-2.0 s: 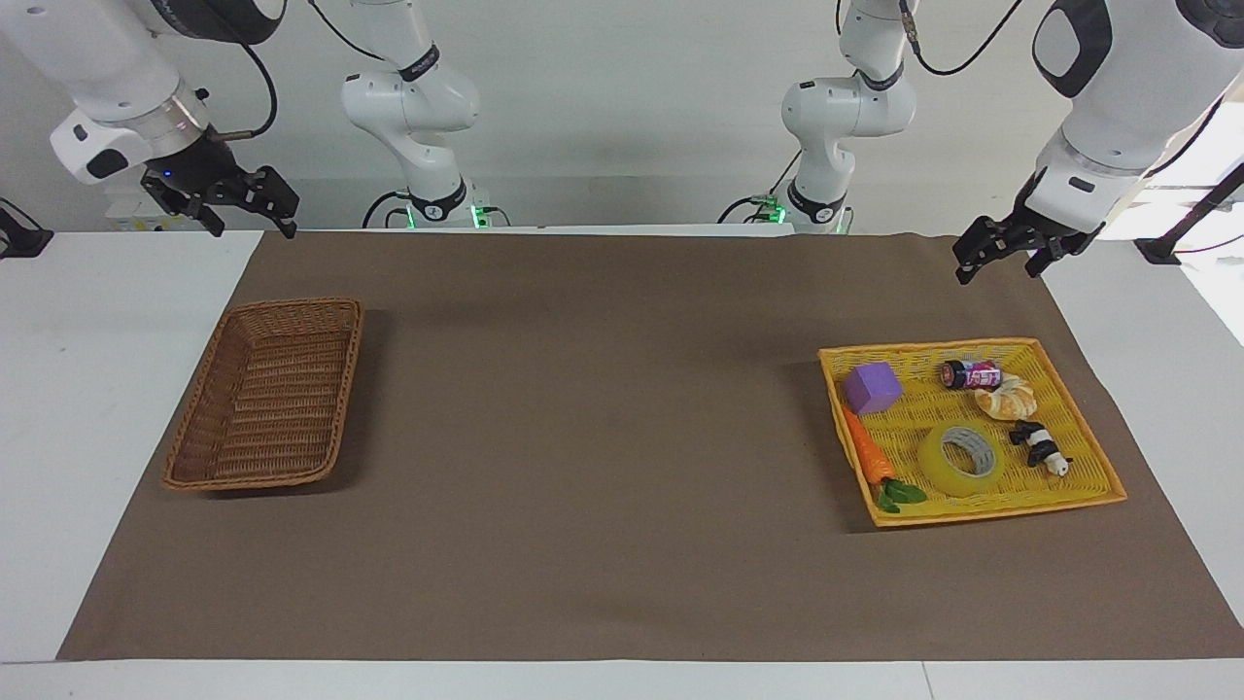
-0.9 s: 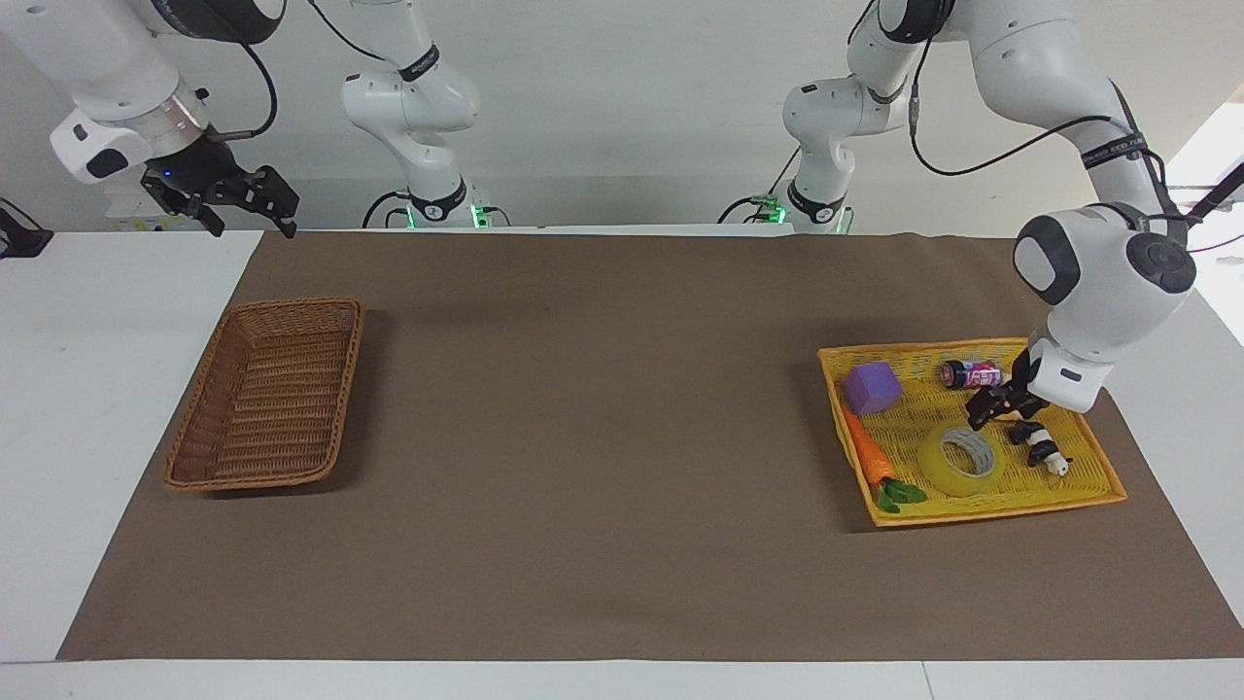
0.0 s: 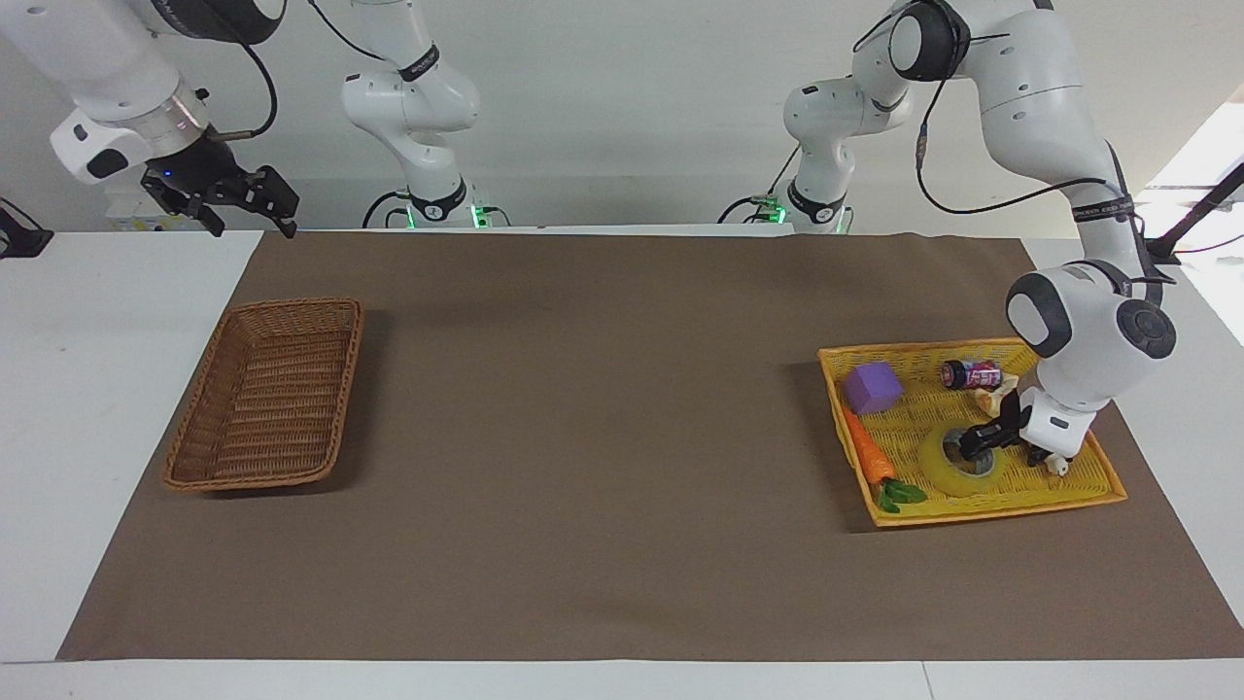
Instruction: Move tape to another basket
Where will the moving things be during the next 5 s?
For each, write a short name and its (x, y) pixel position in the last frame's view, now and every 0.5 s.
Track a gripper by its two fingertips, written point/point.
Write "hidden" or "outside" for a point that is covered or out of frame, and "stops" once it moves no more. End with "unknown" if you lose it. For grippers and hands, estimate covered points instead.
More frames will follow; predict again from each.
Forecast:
yellow tape roll: (960, 459) (954, 453) (937, 444) (738, 396) (678, 369) stops
robot's left gripper: (967, 456)/(997, 447) (968, 455)/(981, 452) (951, 442)/(962, 439) (739, 395)/(750, 392) (695, 372)/(707, 369) stops
robot's right gripper: (222, 231)/(289, 232) (222, 231)/(289, 232) (222, 231)/(289, 232) (222, 231)/(289, 232) (233, 232)/(301, 232) (336, 266)/(390, 244) (492, 356)/(518, 332) (591, 359)/(608, 339) (602, 360)/(622, 339) (633, 356)/(657, 335) (638, 357)/(660, 337)

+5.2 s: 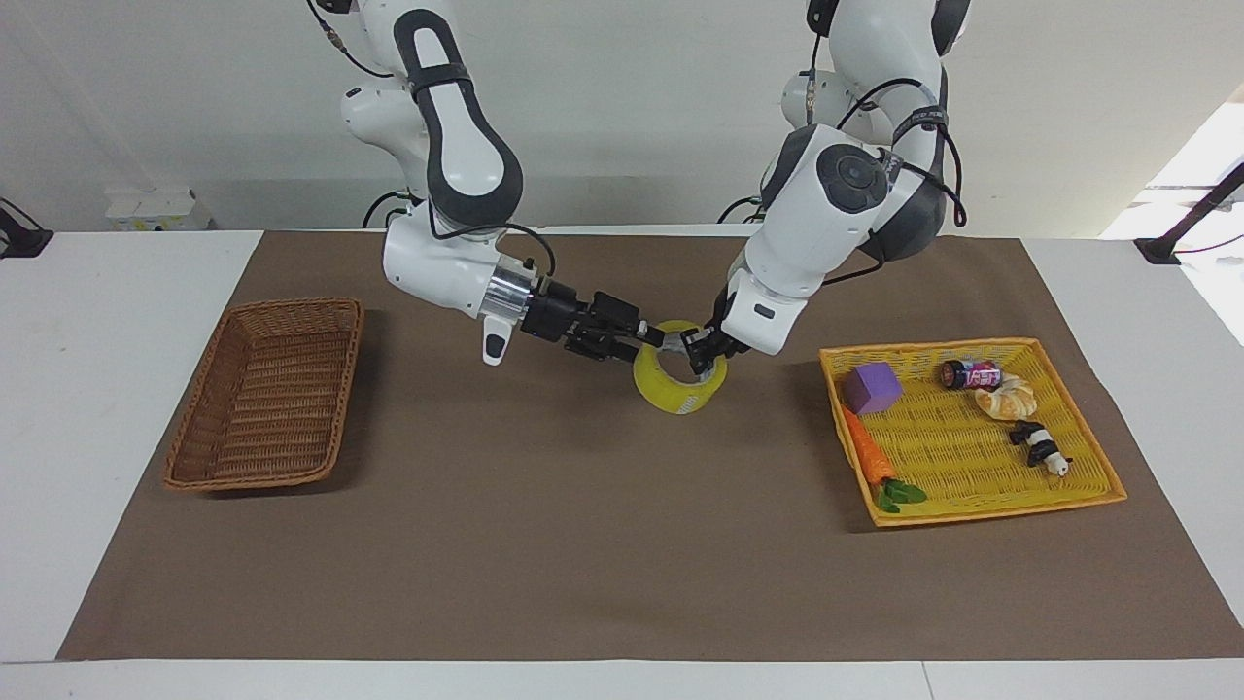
yellow tape roll: (680, 367) (682, 367) (664, 375) (609, 384) (413, 375) (285, 360) (291, 375) (289, 377) (283, 383) stops
robot's left gripper: (697, 370)/(709, 366) (700, 369)/(712, 366) (699, 361)/(734, 351) (926, 316)/(964, 294) (1065, 303)/(1102, 287) (1064, 299)/(1112, 279) (1021, 256)/(1080, 240) (1018, 210)/(1081, 198) (997, 234)/(1062, 224) (990, 244)/(1053, 236) (986, 243)/(1049, 236)
robot's right gripper: (642, 357)/(661, 339) (652, 354)/(666, 342) (651, 355)/(665, 342) (579, 374)/(594, 362) (341, 348)/(349, 336) (256, 359)/(262, 347) (263, 368)/(271, 357) (271, 367)/(281, 356) (222, 375)/(252, 356) (163, 323)/(228, 307) (163, 240)/(236, 236)

